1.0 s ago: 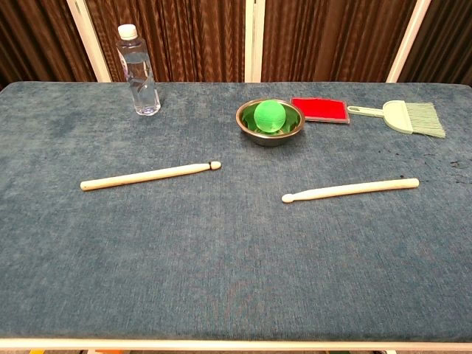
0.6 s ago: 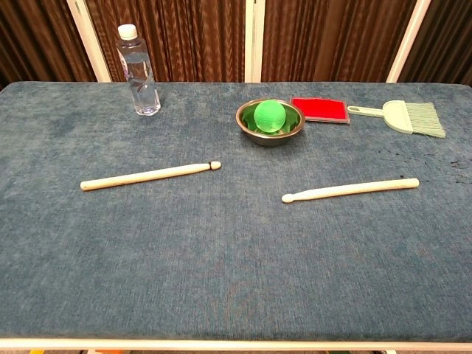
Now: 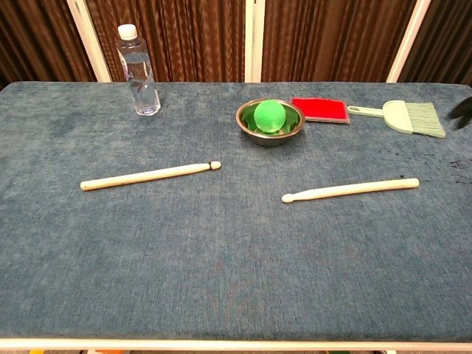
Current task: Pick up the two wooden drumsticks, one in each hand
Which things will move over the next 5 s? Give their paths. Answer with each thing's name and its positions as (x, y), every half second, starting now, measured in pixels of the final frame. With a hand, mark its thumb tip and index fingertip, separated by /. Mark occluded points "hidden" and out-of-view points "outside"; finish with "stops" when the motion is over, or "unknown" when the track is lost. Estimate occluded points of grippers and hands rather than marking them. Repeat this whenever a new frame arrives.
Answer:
plain wooden drumstick: (351, 190) (351, 190) (351, 190) (350, 188) (349, 187) (363, 150) (402, 62) (417, 54) (420, 64) (421, 69) (422, 72)
left robot hand: outside outside outside outside outside outside (53, 156)/(72, 116) (91, 183)/(103, 154) (106, 191)/(108, 169) (108, 189)/(106, 174) (110, 188)/(105, 176)
right robot hand: (471, 144)/(449, 117) (403, 193)/(390, 172) (392, 190)/(386, 179) (390, 190)/(389, 178) (389, 190)/(391, 178) (407, 159)/(412, 147) (453, 83)/(462, 69) outside outside outside outside

